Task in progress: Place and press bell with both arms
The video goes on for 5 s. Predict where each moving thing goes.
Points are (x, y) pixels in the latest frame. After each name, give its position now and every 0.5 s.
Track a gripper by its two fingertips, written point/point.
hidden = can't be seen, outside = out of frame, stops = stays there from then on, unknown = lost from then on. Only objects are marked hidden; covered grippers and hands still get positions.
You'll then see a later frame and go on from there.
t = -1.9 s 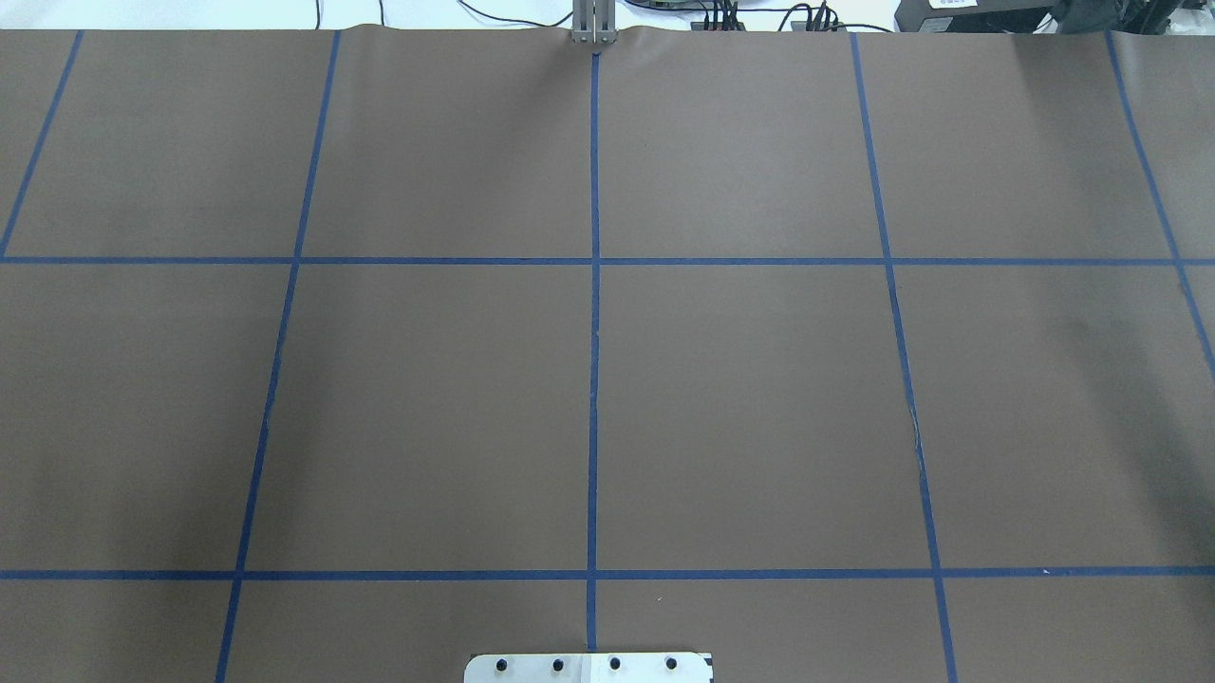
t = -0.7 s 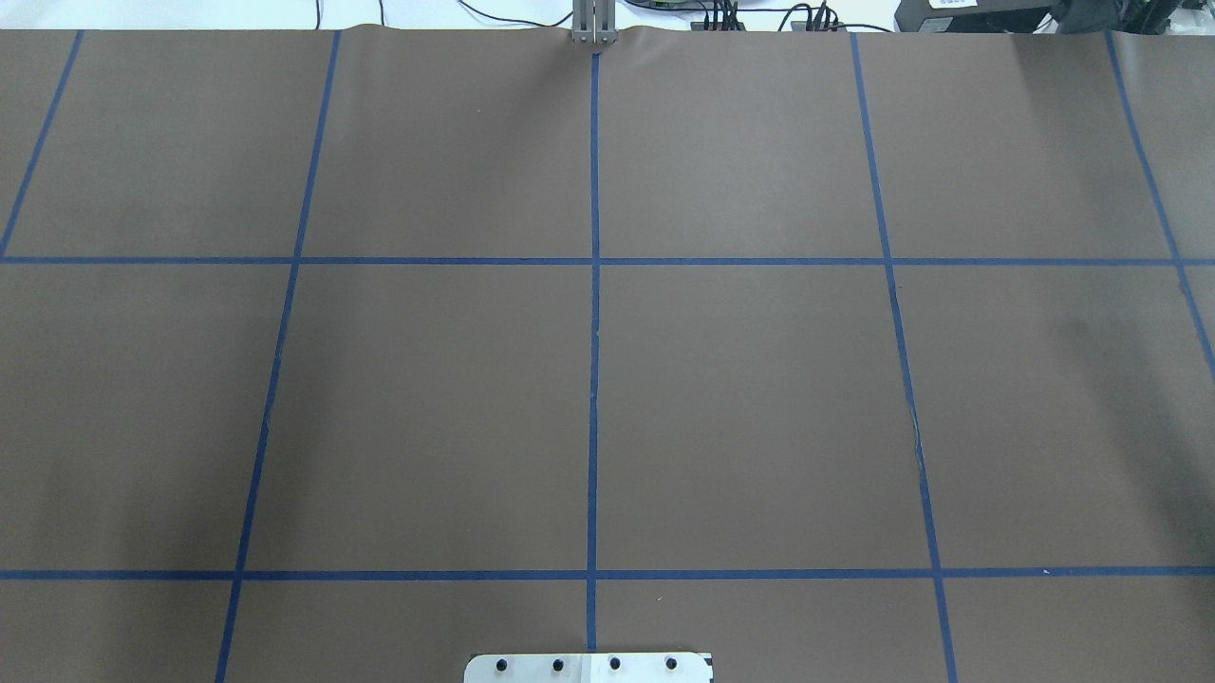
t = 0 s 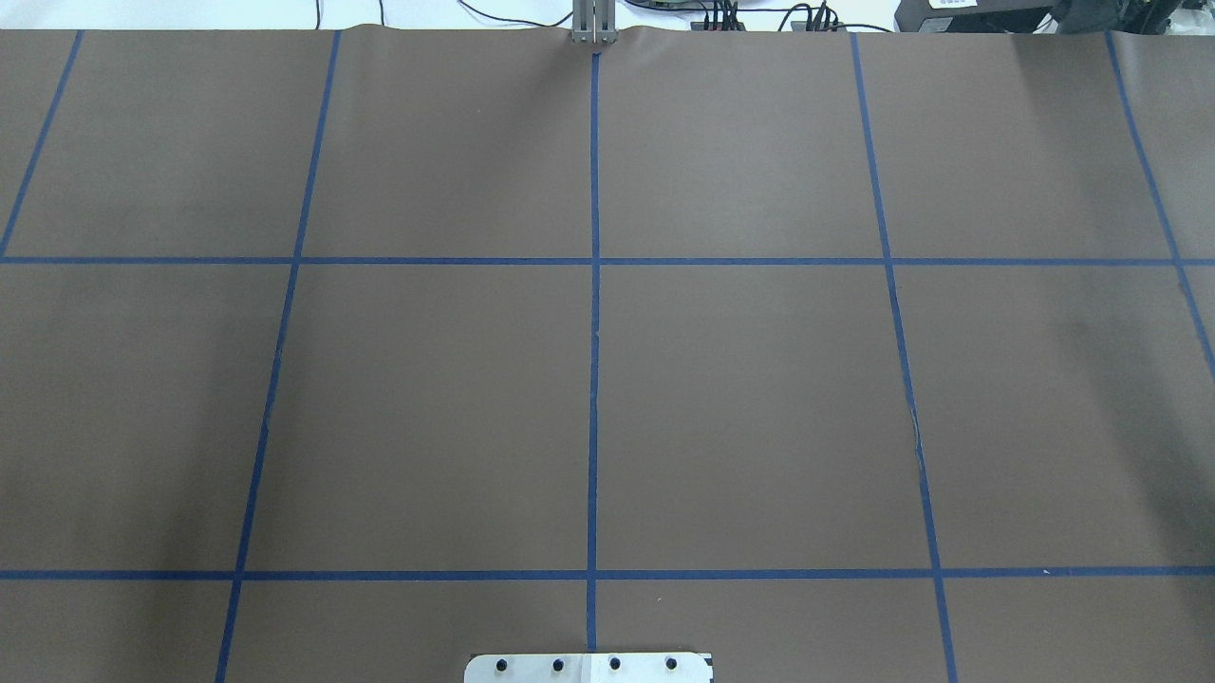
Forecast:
robot's right gripper: outside outside outside outside (1212, 294)/outside stops

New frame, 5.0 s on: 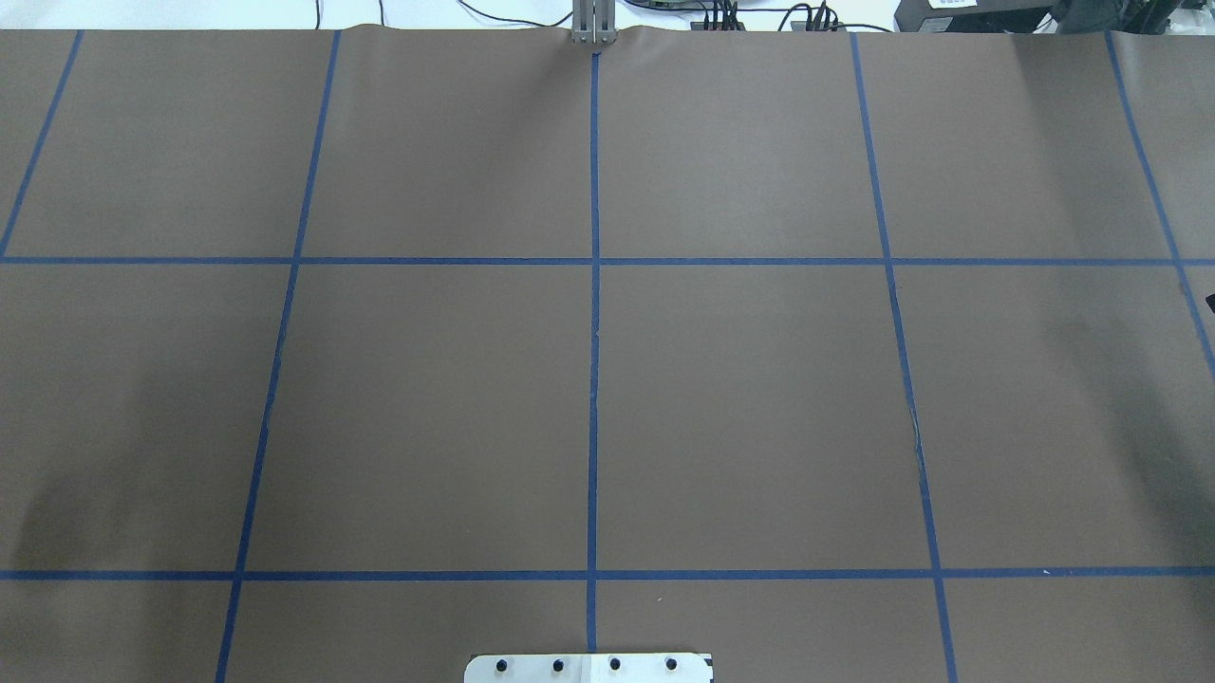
light blue bell: hidden (137, 421) (313, 333) (489, 314) (577, 340) (598, 352) (596, 355) hidden hidden (598, 359) (598, 359)
robot's left gripper: outside (104, 430)/(153, 439) (289, 331)/(342, 338) (478, 305)/(531, 307) (550, 342)/(600, 342) (570, 351)/(620, 351) (567, 356)/(617, 356) (569, 361)/(619, 362) (566, 348)/(627, 349) (523, 282)/(596, 279) (332, 274)/(404, 276)
robot's right gripper: (1206, 298)/outside (1203, 292)/outside (1200, 287)/outside (1191, 285)/outside (1179, 276)/outside (1177, 276)/outside (1177, 277)/outside (1175, 274)/outside (1160, 253)/outside (1036, 213)/(1096, 202) (812, 227)/(882, 232)

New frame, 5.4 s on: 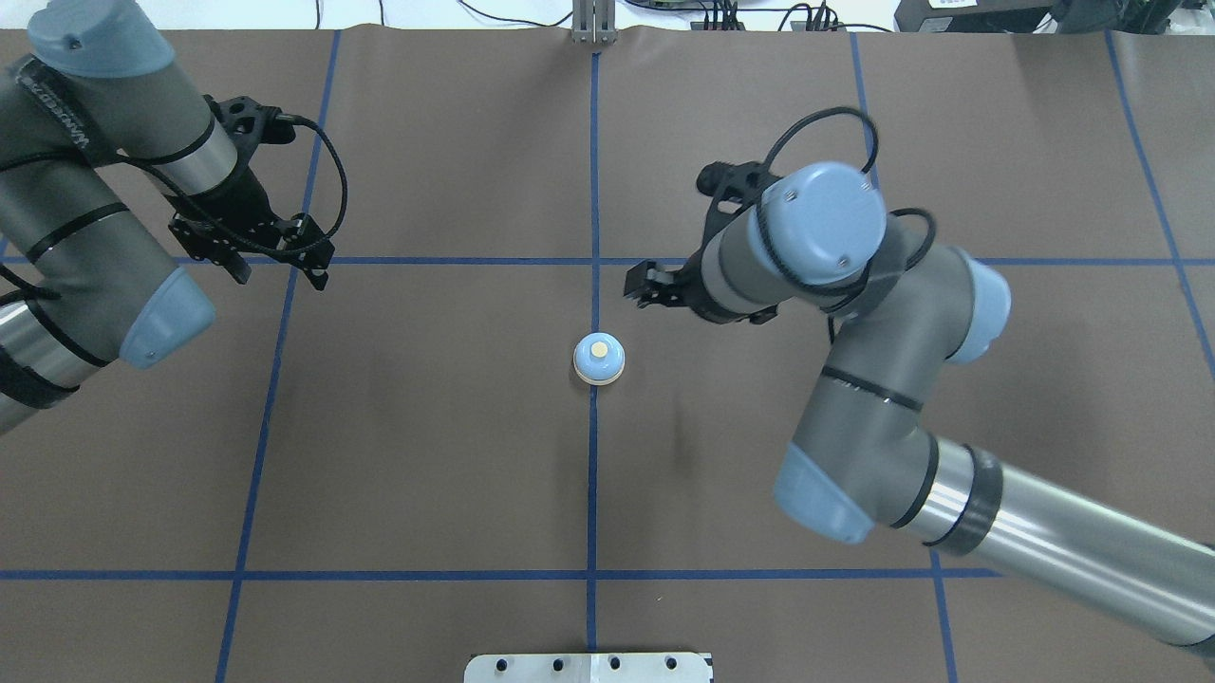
robot's left gripper: (243, 278)/(314, 285) (219, 280)/(290, 286) (210, 286)/(282, 292) (210, 287)/(282, 294) (211, 288)/(283, 294) (211, 288)/(283, 294) (212, 287)/(284, 294) (212, 286)/(284, 292) (175, 288)/(249, 295) (59, 281)/(133, 296) outside
robot's right gripper: (626, 293)/(698, 309) (571, 333)/(611, 343) (592, 349)/(592, 349) (596, 339)/(596, 339) (601, 334)/(601, 334) (601, 335)/(601, 335) (591, 331)/(591, 331) (645, 302)/(645, 302) (859, 260)/(859, 260) (1121, 230)/(1121, 230) outside

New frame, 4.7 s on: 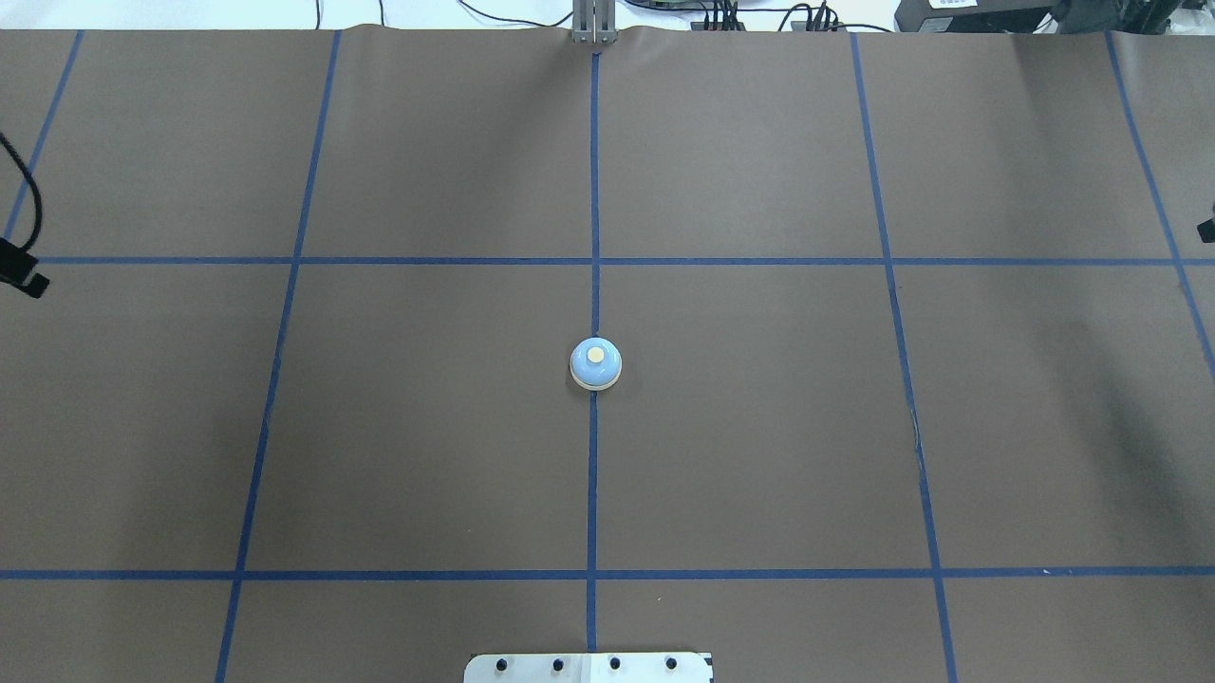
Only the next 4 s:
robot's left gripper: outside/(46, 291) outside outside outside outside outside outside outside outside
robot's right gripper: (1193, 226)/(1193, 226) outside outside outside outside outside outside outside outside

